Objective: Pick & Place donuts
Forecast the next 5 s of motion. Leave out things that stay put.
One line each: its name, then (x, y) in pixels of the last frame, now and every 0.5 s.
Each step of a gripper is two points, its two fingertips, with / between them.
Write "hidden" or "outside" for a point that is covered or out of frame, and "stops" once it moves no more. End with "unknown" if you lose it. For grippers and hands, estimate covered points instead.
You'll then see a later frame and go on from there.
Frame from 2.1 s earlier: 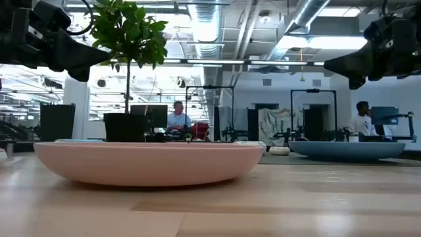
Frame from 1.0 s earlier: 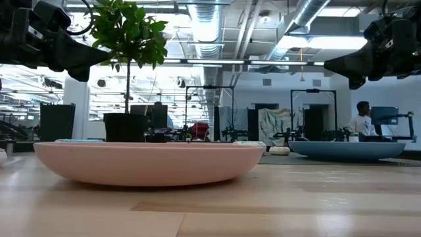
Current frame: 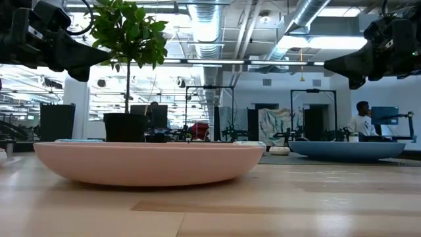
robot's left gripper: (107, 56)/(107, 56) (107, 56)/(107, 56) (107, 54)/(107, 54) (105, 64)/(105, 64) (122, 82)/(122, 82) (104, 96)/(104, 96) (82, 123)/(85, 123) (73, 143)/(72, 147) (87, 146)/(88, 151) (85, 148)/(86, 151) (82, 149)/(85, 151)

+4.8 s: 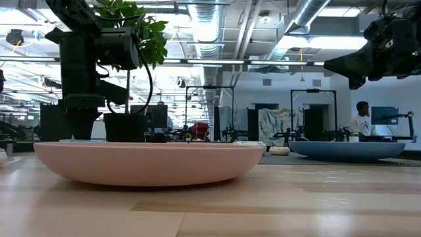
blue-iced donut: (83, 147) (81, 145) (92, 128) (103, 110) (120, 103) (105, 127) (105, 127) (115, 151) stops
robot's left gripper: (83, 149)/(85, 151) (82, 147)/(84, 148) (123, 108)/(125, 105) (129, 81)/(126, 71) (131, 123)/(129, 117) (116, 140)/(113, 138) (117, 140)/(114, 139) (121, 141)/(116, 139) (134, 108)/(126, 100) (130, 30)/(128, 28) (112, 13)/(112, 13)

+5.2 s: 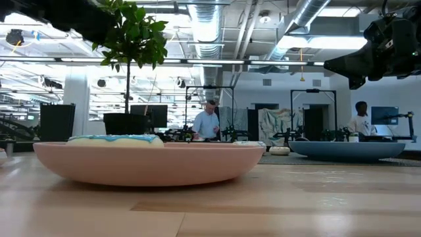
robot's left gripper: (118, 22)/(118, 22) (129, 34)/(129, 34) (127, 31)/(127, 31) (115, 46)/(115, 46) (102, 39)/(102, 39) stops
robot's right gripper: (324, 68)/(324, 68) (324, 68)/(324, 68) (322, 69)/(322, 69) (313, 44)/(313, 44) (285, 70)/(285, 70) (296, 91)/(296, 91) (307, 124)/(314, 124) (306, 138)/(326, 138) (310, 149)/(330, 148) (313, 155)/(333, 155) (314, 155)/(330, 155)

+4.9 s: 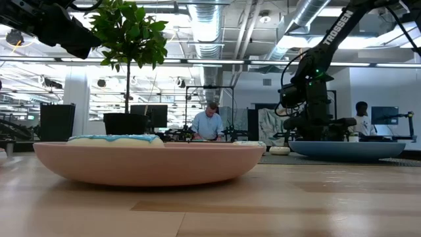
small pale donut: hidden hidden (333, 120) (339, 124) (349, 131) (359, 138) hidden hidden hidden hidden hidden
robot's left gripper: (101, 42)/(101, 42) (100, 41)/(100, 41) (100, 41)/(100, 41) (99, 40)/(99, 40) (99, 40)/(99, 40) (99, 40)/(99, 40) (99, 40)/(99, 40) (100, 40)/(100, 40) (105, 38)/(105, 38) (109, 38)/(109, 38) (110, 35)/(110, 35)
robot's right gripper: (313, 155)/(331, 155) (312, 142)/(325, 142) (311, 114)/(325, 115) (331, 134)/(347, 135) (346, 143)/(363, 143) (344, 144)/(363, 145) (343, 144)/(365, 145) (340, 133)/(360, 136) (324, 83)/(326, 91) (259, 83)/(260, 83) (254, 61)/(254, 61)

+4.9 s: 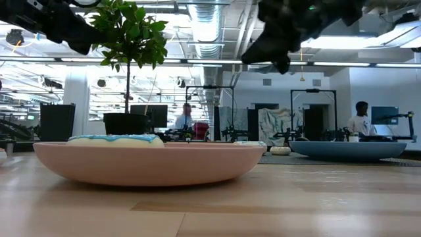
robot's left gripper: (109, 38)/(109, 38) (136, 41)/(136, 41) (83, 53)/(83, 53) (16, 32)/(16, 31) outside outside outside outside outside outside outside
robot's right gripper: (243, 61)/(243, 61) (301, 53)/(301, 53) (335, 63)/(335, 63) stops

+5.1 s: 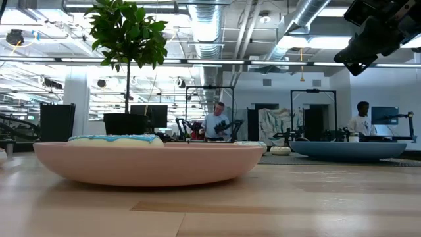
chocolate-iced donut: hidden hidden hidden hidden hidden hidden (119, 57) (189, 86) (173, 122) (164, 122) (156, 122)
robot's left gripper: outside outside outside outside outside outside (121, 69)/(125, 68) (180, 112)/(185, 110) (167, 133)/(171, 133) (158, 134)/(165, 133) (145, 134)/(154, 133)

